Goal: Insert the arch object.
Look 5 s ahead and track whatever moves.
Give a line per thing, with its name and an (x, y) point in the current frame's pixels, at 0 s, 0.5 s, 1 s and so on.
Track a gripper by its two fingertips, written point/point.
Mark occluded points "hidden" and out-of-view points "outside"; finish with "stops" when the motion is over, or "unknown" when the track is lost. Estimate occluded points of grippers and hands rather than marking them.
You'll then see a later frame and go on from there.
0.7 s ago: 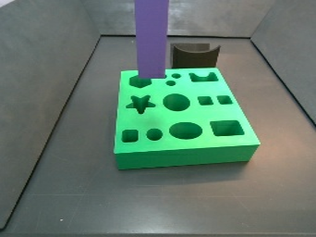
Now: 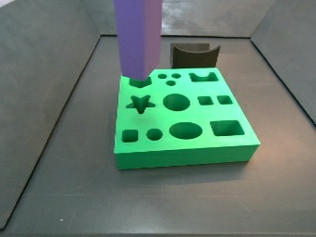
purple arch block: (139, 31) (154, 27) (169, 23) (186, 21) (199, 22) (211, 25) (210, 30) (208, 38) (211, 40) (206, 46) (201, 52)
green shape-sorting board: (182, 119) (182, 119) (182, 119) (182, 119) (182, 119) (182, 119) (182, 119) (182, 119) (182, 119) (177, 119) (173, 120)
robot gripper: outside outside outside outside outside outside (233, 8)/(223, 2) (230, 22)/(220, 14) (235, 26)/(225, 18) (229, 33)/(220, 24) (223, 39)/(215, 30)

